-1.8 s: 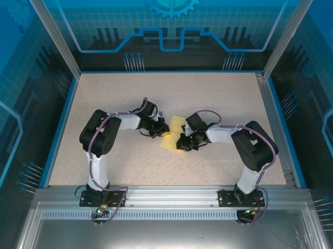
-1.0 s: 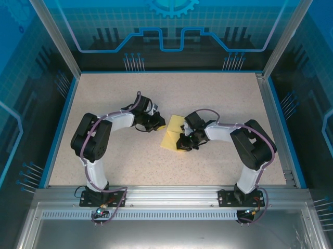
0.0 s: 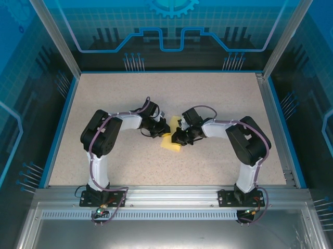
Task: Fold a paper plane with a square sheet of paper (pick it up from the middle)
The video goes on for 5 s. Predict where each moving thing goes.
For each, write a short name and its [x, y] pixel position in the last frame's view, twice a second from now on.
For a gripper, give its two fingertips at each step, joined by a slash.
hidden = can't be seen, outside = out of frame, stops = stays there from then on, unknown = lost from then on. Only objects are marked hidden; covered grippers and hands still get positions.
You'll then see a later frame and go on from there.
yellow folded paper: [175, 134] [175, 134] [175, 134] [175, 134] [175, 134] [175, 135] [174, 135] [174, 135] [174, 131] [195, 115] [179, 134]
robot's left gripper: [170, 134]/[170, 134] [170, 134]/[170, 134] [170, 134]/[170, 134] [170, 134]/[170, 134] [170, 135]/[170, 135] [169, 136]/[170, 136] [169, 136]/[170, 136] [169, 136]/[170, 135] [163, 125]/[166, 124] [143, 120]/[147, 118] [126, 125]/[130, 122]
robot's right gripper: [172, 142]/[173, 143] [174, 146]/[175, 146] [176, 150]/[177, 150] [177, 150]/[178, 151] [181, 139]/[185, 141] [180, 140]/[184, 142] [178, 140]/[181, 142] [177, 139]/[180, 141] [178, 135]/[178, 135] [198, 119]/[198, 119] [178, 137]/[180, 136]

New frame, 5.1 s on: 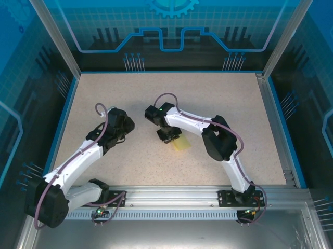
robot's left gripper: [125, 126]/[129, 122] [145, 127]/[149, 125] [164, 127]/[167, 125] [166, 127]/[169, 125] [166, 125]/[170, 123] [166, 126]/[170, 124] stops
robot's right gripper: [171, 141]/[174, 139] [173, 139]/[176, 139] [171, 146]/[172, 147] [168, 146]/[170, 147] [181, 136]/[185, 138] [182, 146]/[188, 147] [182, 147]/[187, 149] [179, 148]/[185, 150] [174, 149]/[180, 152] [171, 150]/[177, 154] [170, 149]/[175, 153]

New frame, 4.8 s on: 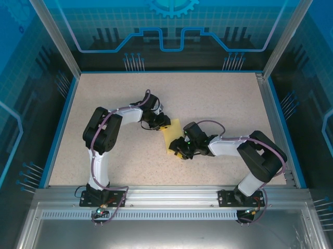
robot's left gripper: [166, 128]/[170, 126] [166, 128]/[170, 126] [166, 128]/[170, 126] [166, 128]/[170, 126] [166, 128]/[169, 126] [165, 129]/[169, 127] [164, 129]/[168, 128] [165, 129]/[169, 127] [167, 127]/[170, 126] [167, 127]/[172, 125] [169, 138]/[175, 140]
robot's right gripper: [170, 149]/[175, 154] [172, 148]/[178, 152] [175, 136]/[183, 141] [176, 135]/[184, 139] [175, 137]/[181, 139] [179, 141]/[182, 142] [181, 145]/[182, 145] [180, 144]/[181, 145] [179, 141]/[181, 143] [180, 140]/[181, 141] [179, 138]/[180, 138]

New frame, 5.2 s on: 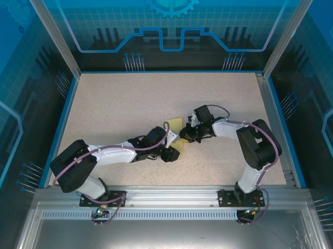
robot's left gripper: [173, 149]/[178, 154] [178, 150]/[185, 158] [177, 149]/[180, 151] [178, 147]/[178, 147] [174, 145]/[174, 145] [173, 146]/[174, 146] [172, 143]/[172, 143] [169, 142]/[169, 142] stops
robot's right gripper: [179, 138]/[180, 139] [179, 138]/[180, 139] [179, 139]/[180, 139] [179, 138]/[182, 140] [185, 133]/[187, 134] [179, 129]/[180, 129] stops

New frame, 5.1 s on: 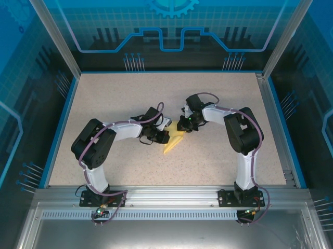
robot's right gripper: [178, 131]/[180, 131] [178, 131]/[180, 131] [179, 131]/[180, 131] [179, 131]/[180, 131] [179, 131]/[180, 131] [179, 131]/[180, 131] [179, 131]/[181, 132] [179, 131]/[180, 132] [179, 131]/[180, 132] [182, 125]/[185, 126] [179, 144]/[179, 144]

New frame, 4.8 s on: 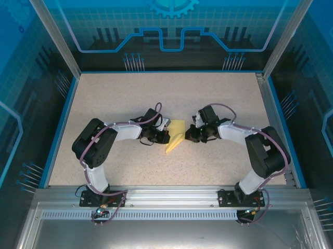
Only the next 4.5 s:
robot's right gripper: [185, 138]/[185, 138] [170, 146]/[170, 146] [169, 147]/[169, 147] [168, 148]/[169, 148] [169, 150]/[169, 150] [178, 140]/[178, 140] [180, 126]/[180, 126] [182, 128]/[182, 128] stops

